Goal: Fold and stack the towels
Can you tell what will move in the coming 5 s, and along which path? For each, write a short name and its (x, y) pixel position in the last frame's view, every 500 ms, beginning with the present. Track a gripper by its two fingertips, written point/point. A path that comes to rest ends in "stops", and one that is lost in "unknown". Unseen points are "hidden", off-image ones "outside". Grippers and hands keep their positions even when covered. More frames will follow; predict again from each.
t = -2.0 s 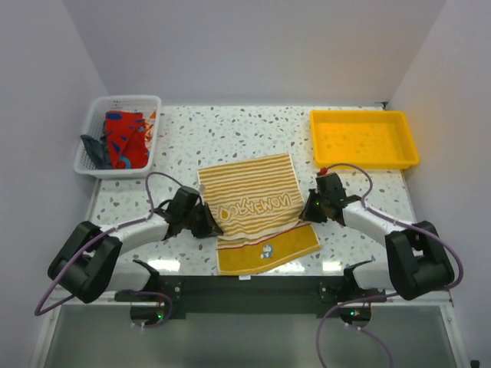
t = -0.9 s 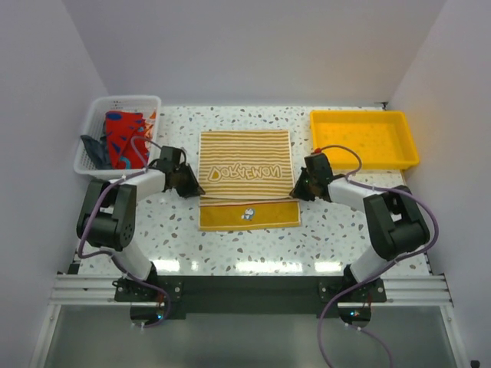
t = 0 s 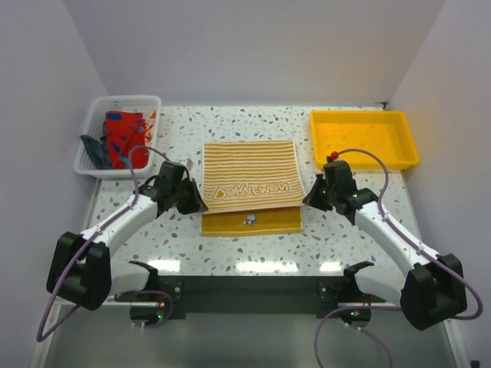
yellow striped towel: (252, 189) (250, 197) (250, 197) (250, 199) (248, 205) stops
robot's left gripper: (205, 208)/(206, 208) (204, 229)/(205, 228) (204, 213)/(205, 212) (201, 229)/(202, 229) (202, 243)/(203, 243) (189, 237)/(204, 233) (195, 233)/(203, 231) (195, 242)/(204, 240) (201, 167)/(209, 165) (201, 166)/(208, 166) (191, 140)/(204, 143)
robot's right gripper: (306, 201)/(306, 201) (302, 224)/(302, 224) (303, 210)/(303, 210) (305, 222)/(305, 222) (302, 239)/(303, 239) (305, 229)/(313, 231) (293, 230)/(298, 230) (300, 227)/(304, 227) (279, 164)/(283, 164) (281, 162)/(284, 163) (281, 149)/(293, 144)

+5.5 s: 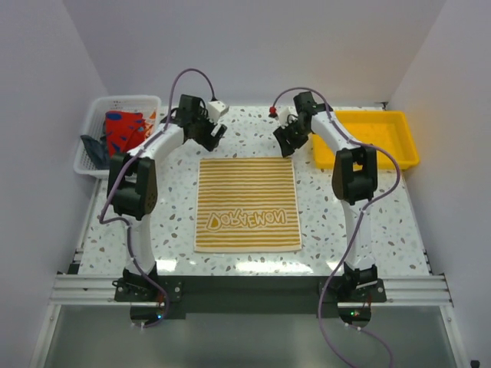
yellow striped towel: (248, 206) (248, 206) (248, 206) (248, 206) (246, 203) (245, 201) (248, 189) (248, 193) (248, 203) (249, 207) (249, 208)
robot's left gripper: (202, 132)/(218, 145) (205, 143)/(218, 156) (204, 150)/(215, 161) (204, 155)/(213, 164) (206, 159)/(210, 162) (208, 159)/(208, 159) (208, 143)/(208, 143) (203, 158)/(203, 158) (205, 188)/(205, 188) (205, 197)/(205, 197) (204, 211)/(204, 211)
robot's right gripper: (284, 156)/(291, 149) (284, 161)/(288, 157) (286, 160)/(286, 160) (286, 161)/(286, 161) (286, 161)/(286, 161) (285, 155)/(285, 155) (288, 138)/(288, 138) (291, 150)/(291, 150) (296, 179)/(296, 179) (296, 189)/(296, 189) (294, 198)/(294, 198)

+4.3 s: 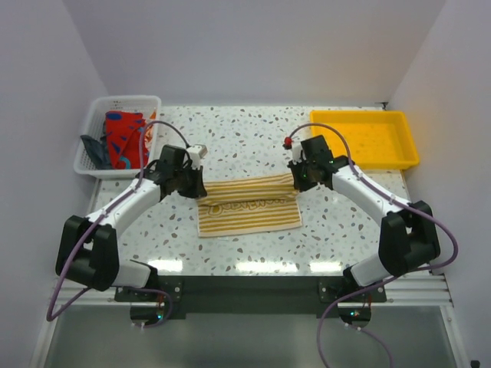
yellow striped towel: (249, 206) (249, 208) (249, 209) (248, 197) (247, 195) (248, 197) (249, 198) (249, 198) (248, 198) (246, 198) (241, 199)
robot's left gripper: (205, 194)/(205, 194) (204, 206)/(204, 206) (206, 214)/(206, 214) (205, 194)/(205, 194) (204, 186)/(204, 186) (204, 202)/(204, 202) (195, 207)/(207, 208) (196, 205)/(208, 204) (208, 219)/(211, 218) (198, 215)/(201, 214) (188, 212)/(194, 211)
robot's right gripper: (297, 186)/(297, 186) (295, 196)/(295, 196) (293, 202)/(293, 202) (293, 191)/(293, 191) (297, 181)/(297, 181) (296, 193)/(296, 193) (295, 200)/(299, 200) (292, 211)/(296, 210) (290, 213)/(293, 213) (292, 196)/(299, 196) (284, 183)/(289, 183)

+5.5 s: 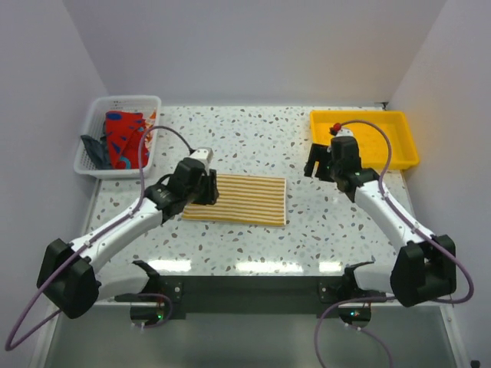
yellow striped towel: (236, 199) (236, 199) (236, 199) (236, 199) (232, 198) (234, 199) (234, 199) (235, 199) (253, 195) (275, 170) (307, 148)
robot's left gripper: (207, 193)/(218, 194) (260, 207)/(278, 219) (270, 212)/(285, 229) (275, 216)/(279, 221) (270, 218)/(271, 218) (273, 217)/(273, 218) (273, 213)/(273, 213) (274, 213)/(277, 215) (247, 195)/(271, 205) (176, 168)/(205, 169) (164, 179)/(193, 180)
robot's right gripper: (305, 168)/(326, 172) (318, 188)/(343, 195) (321, 199)/(347, 207) (319, 202)/(344, 211) (301, 198)/(320, 211) (284, 191)/(297, 207) (268, 192)/(279, 207) (269, 199)/(271, 202) (284, 194)/(285, 195) (304, 148)/(304, 148) (339, 127)/(340, 127)

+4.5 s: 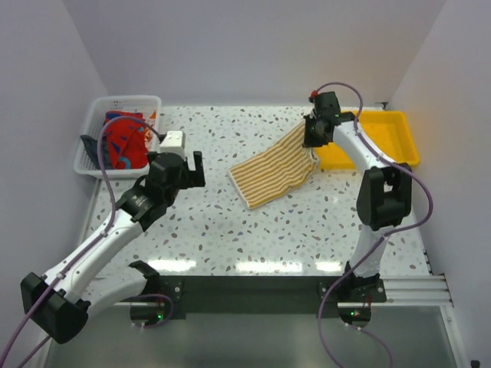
yellow striped towel: (277, 168) (308, 147) (323, 140) (328, 136) (340, 135) (356, 138) (359, 139) stops
robot's left gripper: (173, 169)/(202, 169) (164, 180)/(192, 181) (162, 181)/(191, 182) (161, 181)/(189, 181) (160, 183)/(188, 185) (161, 183)/(189, 185) (162, 183)/(190, 185) (159, 180)/(187, 180) (118, 152)/(144, 141) (106, 151)/(126, 140) (122, 145)/(124, 144)
robot's right gripper: (306, 145)/(306, 145) (341, 127)/(342, 127) (359, 126)/(360, 126) (364, 127)/(364, 127) (376, 124)/(377, 124) (386, 128)/(386, 127) (386, 130)/(403, 127) (369, 111)/(397, 112) (300, 158)/(327, 155) (288, 180)/(312, 176) (285, 183)/(309, 179)

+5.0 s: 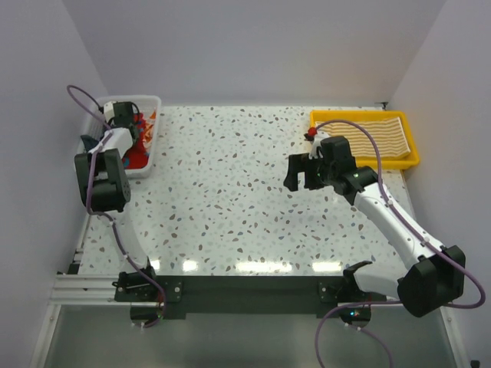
red and blue towel: (128, 141) (120, 132) (195, 106) (257, 215) (259, 217) (259, 217) (259, 217) (259, 217) (250, 209) stops
robot's left gripper: (121, 146)/(125, 143) (108, 119)/(108, 119) (182, 90)/(182, 90) (217, 193)/(236, 194) (236, 209)/(255, 218) (285, 212)/(298, 224) (285, 210)/(290, 215) (286, 201)/(286, 201) (220, 165)/(220, 165) (198, 161)/(218, 163) (203, 168)/(219, 171)
robot's right gripper: (285, 183)/(308, 178) (285, 184)/(309, 179) (289, 179)/(314, 174) (294, 182)/(319, 176) (293, 201)/(312, 199) (312, 195)/(331, 201) (310, 199)/(328, 206) (306, 197)/(324, 204) (290, 197)/(309, 200) (284, 174)/(297, 173) (276, 164)/(283, 161)

